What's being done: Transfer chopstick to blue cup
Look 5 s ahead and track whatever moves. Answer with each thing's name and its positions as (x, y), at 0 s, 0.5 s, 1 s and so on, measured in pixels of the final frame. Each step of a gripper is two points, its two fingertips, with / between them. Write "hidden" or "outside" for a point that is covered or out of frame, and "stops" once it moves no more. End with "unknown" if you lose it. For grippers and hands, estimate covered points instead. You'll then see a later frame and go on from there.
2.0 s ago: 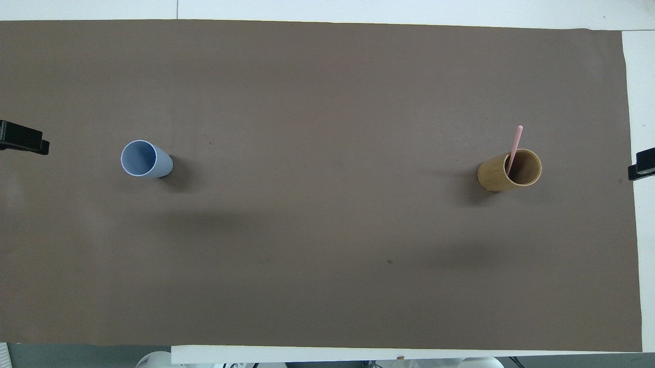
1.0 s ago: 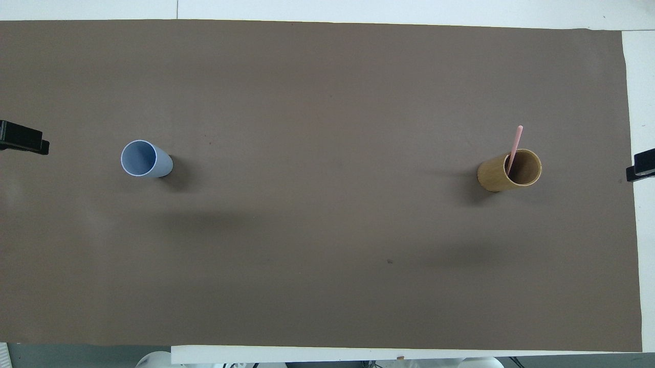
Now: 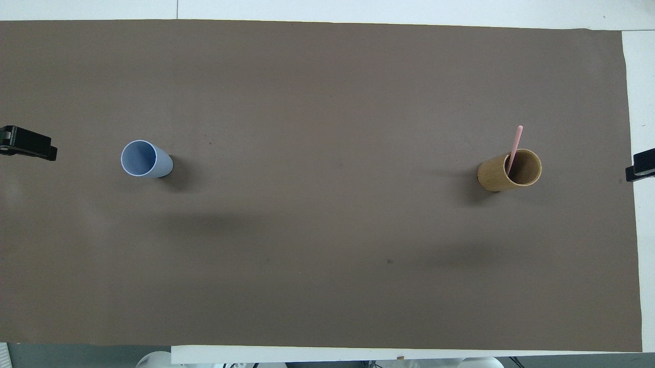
blue cup: (146, 159) (146, 159) (147, 159) (150, 159) (192, 156) (257, 161) (276, 164) stops
robot's left gripper: (49, 153)/outside (92, 143)/(45, 150) (128, 152)/(88, 161) (134, 163)/(118, 168) (169, 156)/(167, 156) (259, 170)/(257, 170) (261, 170)/(260, 170) (275, 158)/(246, 171) (207, 124)/(165, 144) (62, 113)/(12, 120) (64, 115)/(14, 119)
robot's right gripper: outside/(634, 173) outside/(634, 173) outside/(634, 173) outside/(634, 173) outside/(634, 173) outside/(633, 173) outside/(633, 174) outside/(632, 175) (638, 147)/(576, 152) (536, 112)/(490, 119) (534, 122)/(496, 133)

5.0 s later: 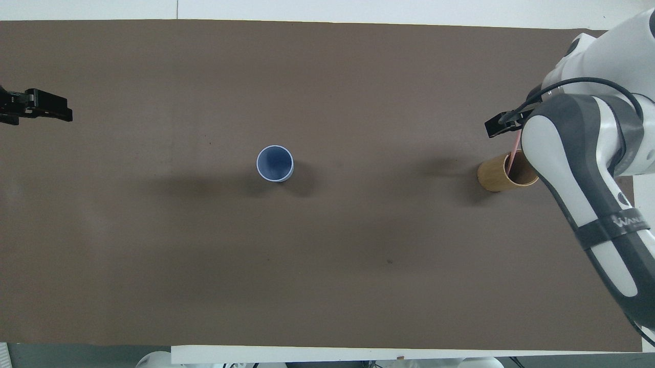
pink chopstick: (513, 155) (513, 155) (513, 155) (513, 155) (513, 155) (513, 156) (513, 156) (549, 163) (488, 147) (379, 137) (298, 128)
robot's right gripper: (532, 121)/(493, 132) (530, 134)/(499, 146) (528, 135)/(504, 146) (527, 132)/(504, 142) (521, 135)/(506, 141) (517, 137)/(509, 140) (518, 137)/(515, 138) (565, 133)/(561, 135) (500, 111)/(495, 113) (390, 109)/(385, 109) (304, 103)/(299, 102)

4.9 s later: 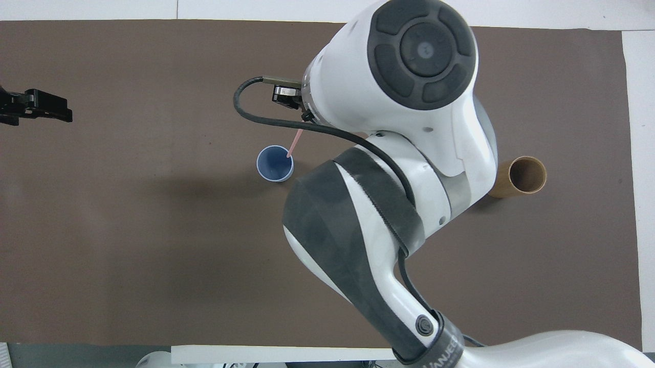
pink chopstick: (301, 129) (289, 126) (287, 130) (285, 137) (283, 143) stops
robot's right gripper: (310, 107)/(306, 106) (304, 101)/(299, 100) (295, 117)/(290, 116) (296, 122)/(292, 121) (288, 132)/(283, 132) (288, 134)/(284, 133) (304, 134)/(272, 129) (337, 121)/(288, 114) (473, 92)/(416, 82) outside/(600, 119) outside/(630, 148)

